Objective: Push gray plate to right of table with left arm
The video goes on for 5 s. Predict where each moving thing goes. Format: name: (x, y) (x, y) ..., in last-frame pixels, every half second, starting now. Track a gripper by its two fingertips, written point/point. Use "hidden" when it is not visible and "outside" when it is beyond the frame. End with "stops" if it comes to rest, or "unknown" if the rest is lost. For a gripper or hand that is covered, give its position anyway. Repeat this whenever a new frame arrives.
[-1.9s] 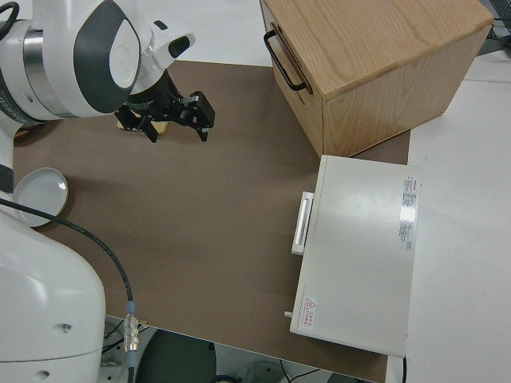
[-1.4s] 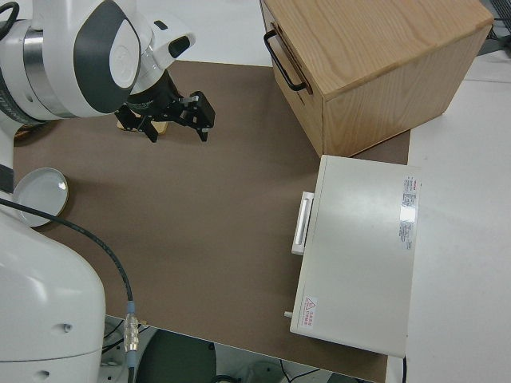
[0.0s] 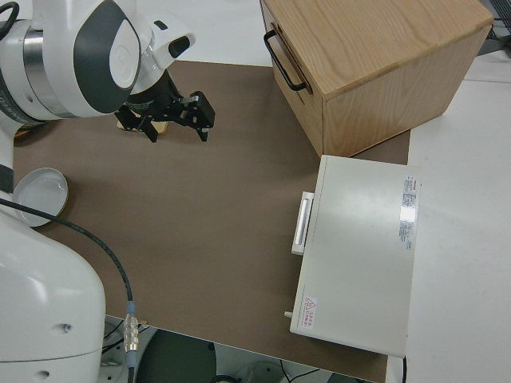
gray round plate: (40, 197) (40, 197) (40, 197) (40, 197) (40, 197) (40, 197) (41, 194) (43, 191) (54, 192) (72, 197) (91, 203)
left gripper: outside outside (31, 170)/(34, 165) (32, 173)/(35, 169) (33, 179)/(35, 174) (33, 184)/(36, 180) (31, 182)/(34, 178) (29, 180)/(31, 176) (37, 183)/(39, 179) (53, 189)/(56, 185) (70, 195)/(73, 191)

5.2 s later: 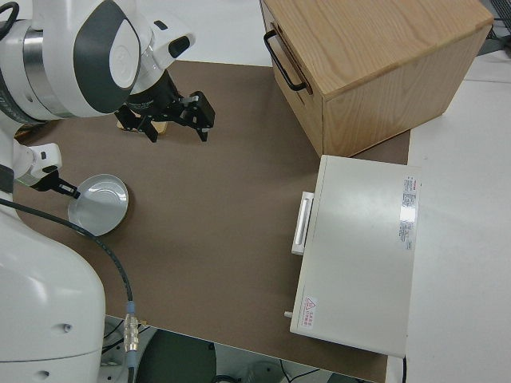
gray round plate: (98, 205) (127, 213) (156, 221) (175, 225) stops
left gripper: (77, 198)/(80, 194) (103, 207)/(106, 202) (129, 217)/(132, 211) (148, 222)/(151, 214) (154, 221)/(157, 214) (159, 218)/(161, 211) (148, 190)/(150, 183) outside outside outside outside

